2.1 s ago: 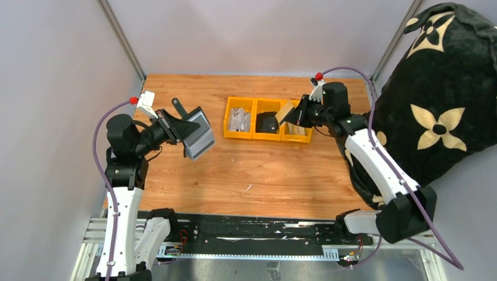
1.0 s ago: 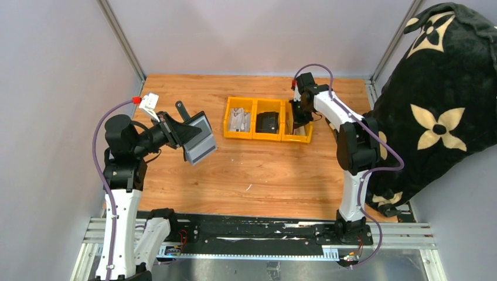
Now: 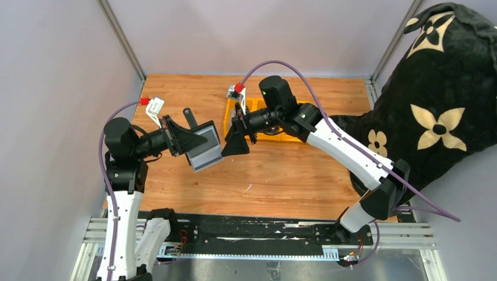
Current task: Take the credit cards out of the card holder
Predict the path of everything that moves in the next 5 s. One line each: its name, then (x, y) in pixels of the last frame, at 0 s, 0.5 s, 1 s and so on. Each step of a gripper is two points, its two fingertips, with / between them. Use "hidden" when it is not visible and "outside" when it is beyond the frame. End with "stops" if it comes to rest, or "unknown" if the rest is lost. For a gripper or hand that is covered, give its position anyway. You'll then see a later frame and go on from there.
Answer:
black card holder with clear sleeves: (204, 146) (205, 150) (205, 153) (207, 150) (210, 146) (210, 151) (210, 155) (210, 148) (210, 140) stops
silver credit card with black stripe: (207, 158) (207, 162) (208, 165) (209, 162) (210, 159) (210, 164) (210, 167) (207, 159) (203, 151) stops
robot's left gripper: (206, 137)/(206, 138) (208, 144)/(208, 145) (206, 141)/(209, 146) (206, 141)/(209, 146) (208, 143)/(208, 144) (209, 152)/(209, 152) (209, 153)/(210, 155) (208, 151)/(211, 159) (208, 153)/(211, 159) (208, 148)/(209, 150) (206, 149)/(208, 151)
robot's right gripper: (222, 153)/(225, 140) (214, 154)/(216, 143) (212, 149)/(212, 149) (219, 139)/(219, 139) (220, 141)/(219, 139) (215, 144)/(215, 137) (214, 152)/(214, 152) (217, 148)/(217, 148) (216, 140)/(216, 140) (219, 144)/(220, 136) (209, 138)/(216, 123)

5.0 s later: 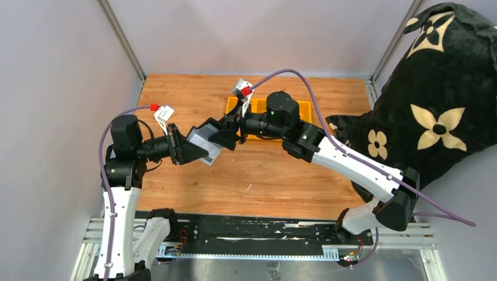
black card holder with clear sleeves: (208, 140) (207, 140) (206, 137) (206, 131) (207, 131) (208, 134) (208, 134) (207, 136) (203, 137) (199, 137) (197, 138)
silver credit card with black stripe: (201, 149) (200, 147) (196, 142) (195, 134) (195, 133) (195, 138) (196, 140) (195, 144) (193, 145) (190, 145) (188, 145)
robot's left gripper: (206, 149)/(208, 151) (203, 147)/(208, 152) (200, 146)/(209, 160) (201, 134)/(208, 149) (198, 128)/(204, 144) (194, 128)/(202, 149) (193, 128)/(201, 149) (188, 129)/(201, 159) (189, 132)/(201, 165) (185, 131)/(196, 157) (186, 134)/(191, 143)
robot's right gripper: (208, 138)/(217, 123) (209, 134)/(209, 134) (212, 136)/(212, 135) (215, 128)/(215, 128) (217, 125)/(217, 125) (218, 128)/(218, 128) (221, 134)/(221, 133) (223, 139)/(223, 139) (220, 132)/(220, 132) (210, 132)/(210, 131) (209, 132)/(209, 132)

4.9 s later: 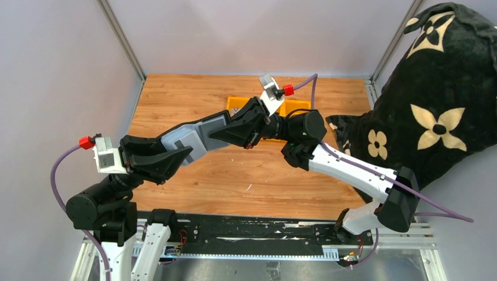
black card holder with clear sleeves: (196, 137) (203, 140) (210, 143) (213, 151) (216, 158) (216, 160) (217, 161) (215, 156) (212, 148) (210, 145) (211, 143)
silver credit card with black stripe: (187, 145) (195, 144) (203, 144) (205, 152) (207, 159) (207, 160) (208, 161) (207, 156) (206, 149) (205, 146) (206, 145)
robot's left gripper: (186, 134)/(191, 144) (189, 126)/(194, 130) (205, 141)/(208, 144) (210, 152)/(211, 156) (210, 153)/(211, 157) (210, 155)/(214, 166) (211, 159)/(212, 164) (209, 154)/(211, 157) (208, 145)/(210, 148) stops
robot's right gripper: (209, 132)/(209, 132) (224, 122)/(221, 111) (235, 123)/(237, 114) (232, 156)/(226, 139) (222, 165)/(220, 162) (220, 164)/(220, 164) (221, 164)/(221, 164) (224, 162)/(222, 154) (235, 140)/(235, 130) (221, 149)/(220, 145) (215, 148)/(214, 147)

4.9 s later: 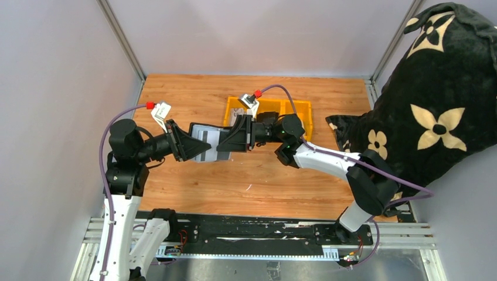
silver credit card with black stripe: (206, 144) (205, 146) (206, 147) (207, 148) (208, 149) (209, 148) (214, 148) (220, 144) (245, 129) (258, 99) (246, 109)
robot's right gripper: (216, 148)/(214, 147) (213, 148)/(213, 148) (214, 150)/(214, 150) (219, 152)/(219, 152) (221, 152)/(220, 151) (220, 148)/(220, 148) (224, 148)/(223, 148) (220, 146)/(220, 145) (250, 125)/(250, 125) (261, 94)/(261, 94) (241, 101)/(241, 101)

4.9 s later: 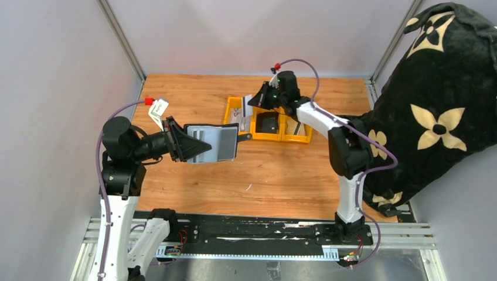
black card holder with clear sleeves: (210, 144) (210, 145) (210, 145) (210, 151) (210, 158) (211, 157) stops
silver credit card with black stripe: (248, 106) (242, 117) stops
robot's left gripper: (209, 142)/(211, 145) (209, 143)/(210, 146) (207, 143)/(209, 146) (207, 146)/(209, 150) (208, 156)/(209, 162) (208, 153)/(209, 159) (206, 152)/(210, 165) (205, 151)/(207, 157) (200, 142)/(206, 151) (207, 144)/(211, 155) (210, 153)/(211, 157)
robot's right gripper: (248, 103)/(248, 103) (237, 106)/(237, 106) (236, 110)/(241, 111) (236, 94)/(249, 94) (223, 146)/(222, 133) (221, 157)/(221, 155) (219, 154)/(219, 154) (220, 154)/(220, 154) stops

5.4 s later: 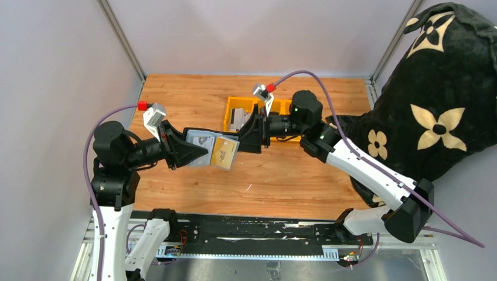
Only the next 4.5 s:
black card holder with clear sleeves: (211, 148) (211, 150) (213, 153) (216, 159) (217, 160) (218, 158) (221, 153) (220, 150) (219, 145) (214, 139)
robot's left gripper: (206, 144)/(208, 148) (207, 146)/(208, 150) (209, 150)/(210, 154) (209, 146)/(211, 154) (210, 150)/(212, 156) (211, 152)/(212, 159) (210, 151)/(211, 158) (211, 148)/(212, 152) (211, 147)/(212, 149) (209, 138)/(210, 139)
robot's right gripper: (231, 148)/(232, 139) (235, 137)/(235, 124) (224, 155)/(220, 147) (222, 155)/(222, 155) (223, 155)/(223, 155) (225, 152)/(225, 152) (230, 145)/(230, 145) (226, 146)/(226, 145) (231, 142)/(229, 133) (236, 127)/(237, 118)

